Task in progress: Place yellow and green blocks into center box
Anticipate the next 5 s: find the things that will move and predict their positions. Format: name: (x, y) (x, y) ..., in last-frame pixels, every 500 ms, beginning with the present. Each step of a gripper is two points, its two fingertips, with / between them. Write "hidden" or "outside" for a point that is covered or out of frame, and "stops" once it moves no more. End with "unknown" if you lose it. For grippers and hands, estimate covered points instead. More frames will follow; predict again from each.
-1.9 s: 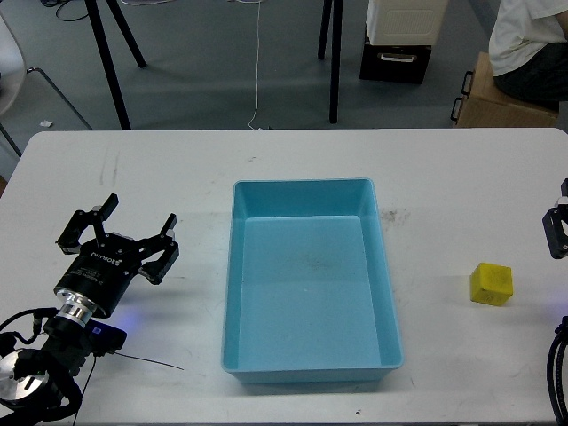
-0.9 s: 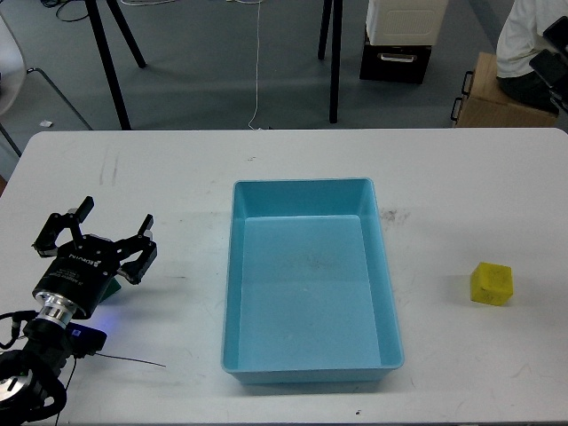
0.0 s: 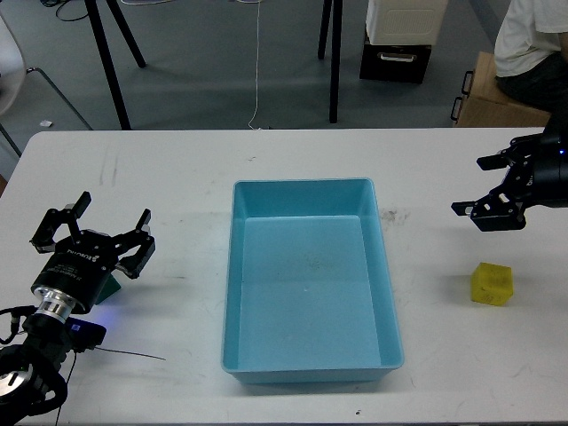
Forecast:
yellow block: (492, 284) (492, 284) (492, 284) (492, 284) (491, 283) (478, 213) (369, 180) (309, 246) (310, 288) (311, 293) (311, 293)
robot's left gripper: (94, 197)/(149, 213) (94, 196)/(149, 213) (94, 197)/(149, 214) (93, 197)/(148, 214) (91, 197)/(146, 213) (87, 198)/(142, 214) (86, 197)/(142, 214) (75, 188)/(132, 205) (65, 178)/(122, 197) outside/(8, 178) outside
robot's right gripper: (452, 201)/(477, 161) (469, 275)/(486, 234) (475, 299)/(490, 258) (466, 296)/(479, 259) (474, 300)/(483, 272) (472, 264)/(473, 261) (365, 146)/(366, 142) (295, 255)/(294, 246) (301, 297)/(300, 248) (273, 164)/(293, 118) (173, 30)/(206, 39)

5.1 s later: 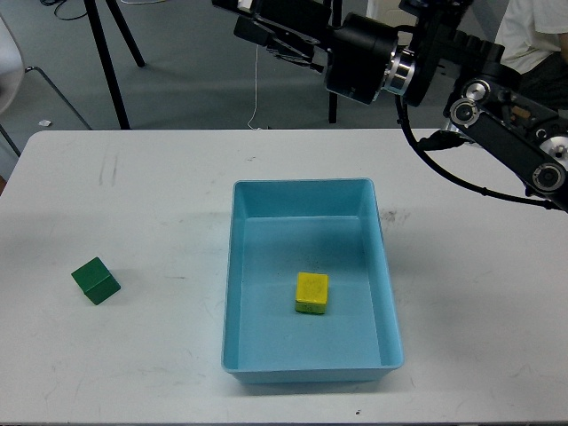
green block: (96, 280) (96, 280) (96, 280) (96, 280) (95, 280) (93, 279) (125, 173) (276, 179) (312, 239) (314, 263) (313, 277)
robot's left gripper: outside (43, 161)/outside (82, 271)/(52, 233) (101, 277)/(72, 241) (107, 281)/(84, 253) (103, 274)/(93, 262) (114, 179)/(106, 170) (283, 166)/(279, 151) (316, 263)/(315, 247) (318, 278)/(314, 253) (323, 287)/(317, 249)
robot's right gripper: (193, 5)/(218, 29) (412, 22)/(393, 58) (539, 102)/(508, 135) outside/(539, 162) outside/(538, 165) outside/(542, 167) outside outside outside stops

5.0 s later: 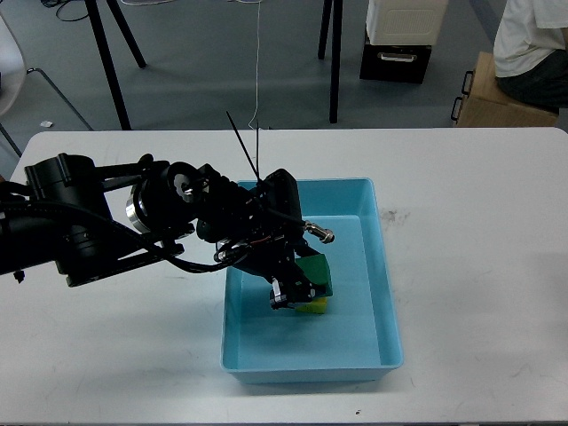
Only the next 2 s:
robot's left gripper: (323, 288)/(317, 250) (329, 283)/(318, 230) (339, 77)/(302, 54) (134, 38)/(162, 78) (66, 134)/(126, 159)
robot's right gripper: outside outside outside/(531, 147) (560, 77)/(491, 112) (554, 161)/(488, 173)

